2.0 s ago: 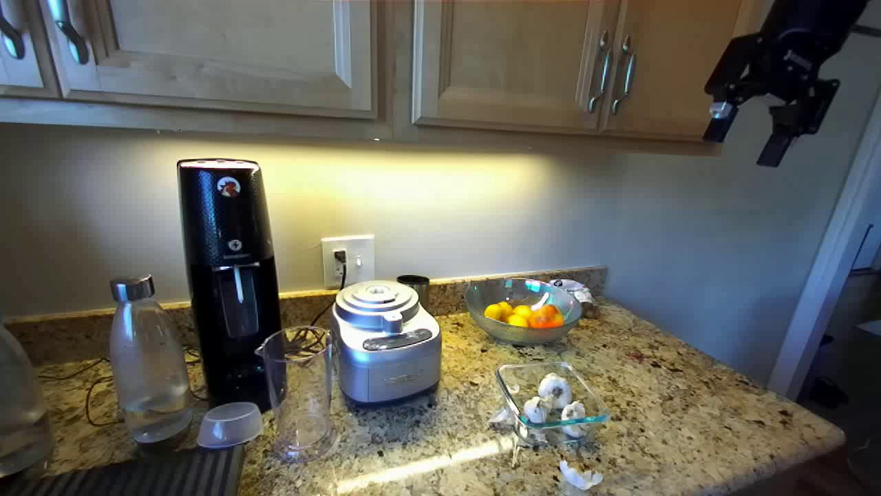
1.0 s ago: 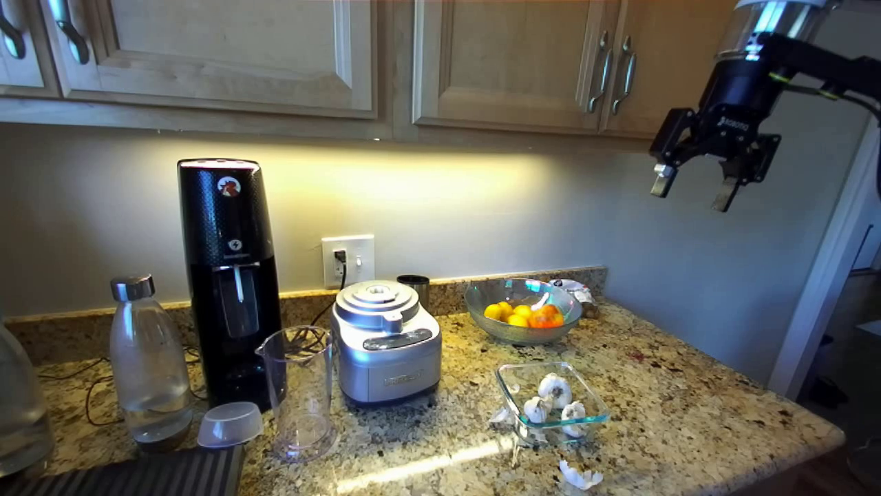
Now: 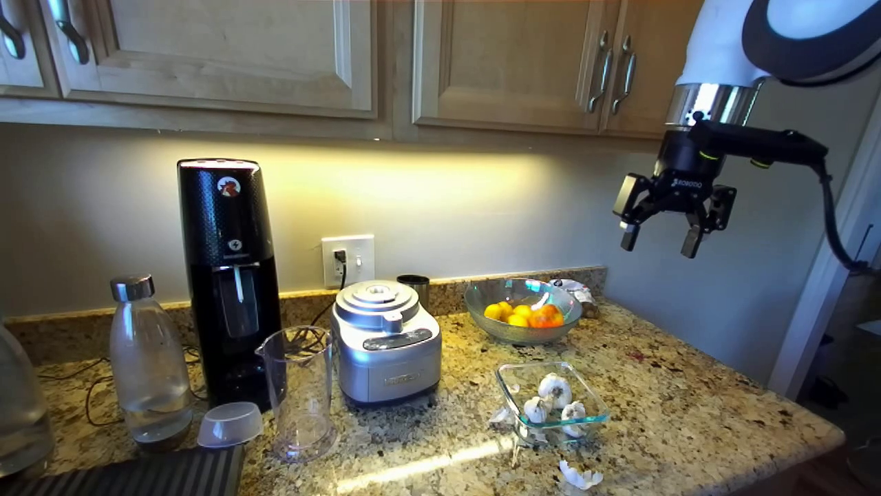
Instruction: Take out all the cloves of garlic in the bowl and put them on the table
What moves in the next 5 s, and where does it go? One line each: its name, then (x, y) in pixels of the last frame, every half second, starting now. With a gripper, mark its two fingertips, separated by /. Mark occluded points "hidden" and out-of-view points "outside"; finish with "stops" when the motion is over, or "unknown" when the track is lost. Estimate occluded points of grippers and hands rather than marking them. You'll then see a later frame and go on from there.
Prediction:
gripper: (683, 254)/(628, 248) (647, 292)/(596, 289) (613, 339)/(565, 339) (606, 338)/(559, 339) (599, 350)/(552, 351) (579, 375)/(531, 375) (570, 382)/(523, 382) (570, 390)/(524, 391) (569, 386)/(524, 390) (569, 390)/(526, 395) (563, 394)/(532, 398)

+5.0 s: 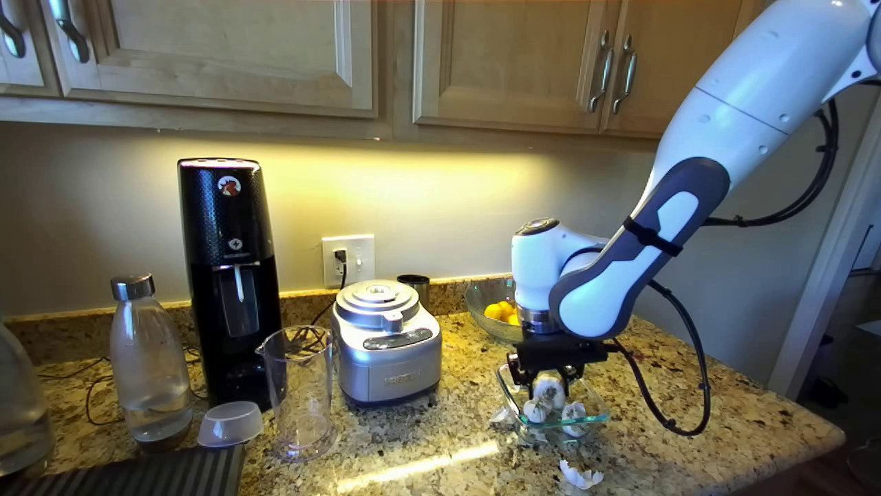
large white garlic bulb: (548, 390) (547, 395) (545, 395) (545, 395) (545, 395) (545, 395) (545, 395) (545, 395) (546, 393) (561, 372) (577, 351)
gripper: (563, 394)/(532, 398) (556, 393)/(537, 395) (551, 364)/(534, 364) (556, 352)/(530, 352) (569, 369)/(523, 368) (574, 385)/(528, 385) (573, 390)/(528, 390) (567, 396)/(525, 397) (558, 400)/(528, 400) (554, 379)/(524, 379) (578, 344)/(547, 341)

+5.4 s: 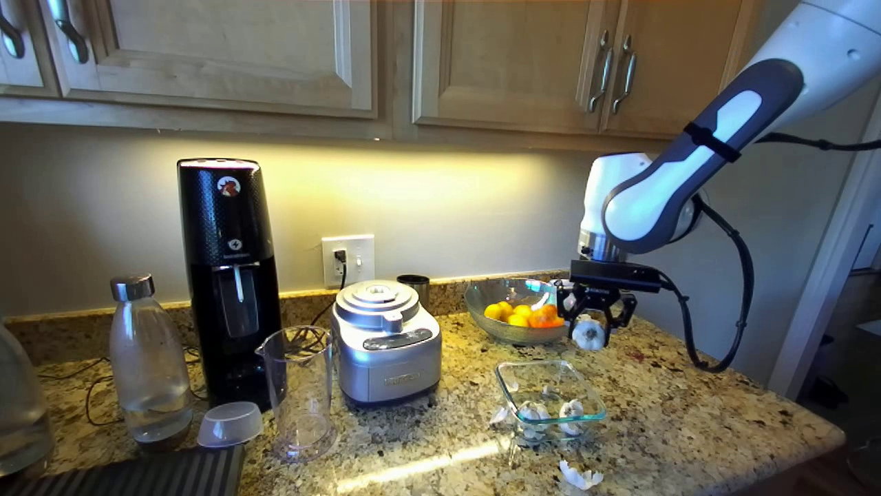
large white garlic bulb: (589, 335) (597, 352) (602, 364) (602, 369) (603, 376) stops
gripper: (603, 343)/(572, 338) (613, 361)/(583, 353) (618, 377)/(589, 368) (623, 374)/(585, 363) (612, 355)/(570, 343) (584, 339)/(540, 329) (570, 355)/(524, 352) (564, 375)/(524, 381) (555, 390)/(519, 401) (552, 393)/(520, 409) (551, 401)/(522, 418)

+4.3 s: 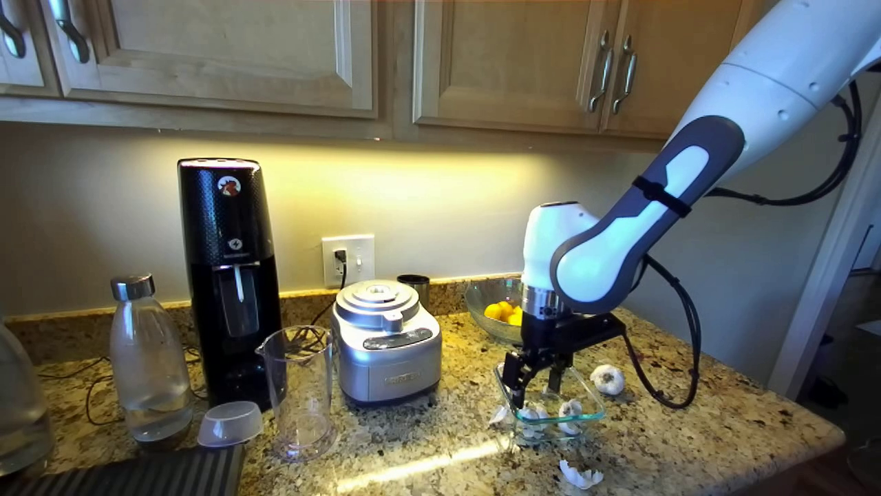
small white garlic bulb: (533, 416) (533, 416) (531, 418) (528, 416) (527, 399) (529, 377) (551, 366) (573, 356) (592, 350) (591, 358) (581, 361)
gripper: (552, 391)/(519, 407) (552, 397)/(521, 414) (546, 406)/(520, 421) (532, 407)/(517, 416) (530, 404)/(517, 411) (531, 368)/(518, 373) (558, 329)/(543, 332) (590, 327)/(573, 327) (599, 348)/(582, 348) (598, 357)/(581, 356) (602, 343)/(568, 342)

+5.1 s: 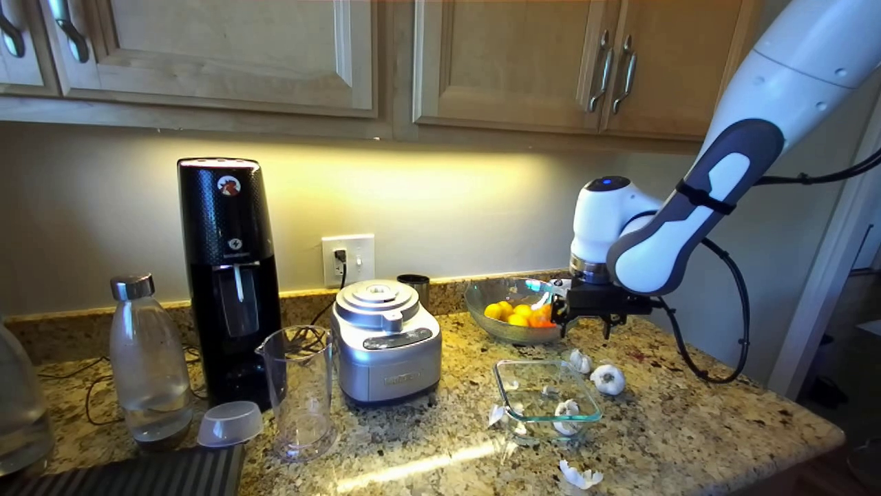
partial white garlic bulb: (567, 417) (567, 417) (567, 417) (567, 417) (567, 417) (567, 417) (567, 417) (566, 416) (563, 415) (556, 414) (560, 389)
gripper: (602, 338)/(564, 337) (586, 335)/(543, 334) (566, 350)/(522, 348) (570, 370)/(526, 367) (573, 393)/(530, 390) (578, 402)/(534, 402) (580, 413)/(536, 413) (581, 423)/(538, 423) (575, 424)/(533, 424) (562, 428)/(543, 428) (555, 416)/(536, 415)

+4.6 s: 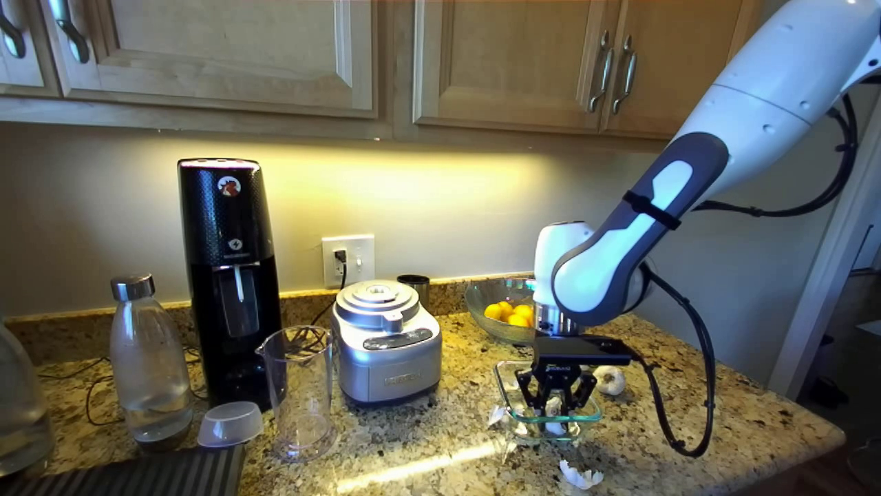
partial white garlic bulb: (555, 413) (561, 383) (568, 352) (575, 326) (592, 351) (606, 374) (605, 386) (600, 394) stops
gripper: (562, 428)/(543, 428) (551, 406)/(533, 405) (552, 354)/(533, 351) (581, 338)/(563, 335) (603, 363)/(584, 360) (613, 386)/(595, 382) (617, 398)/(598, 393) (618, 384)/(580, 373) (607, 346)/(562, 332) (578, 345)/(532, 329) (559, 367)/(514, 355)

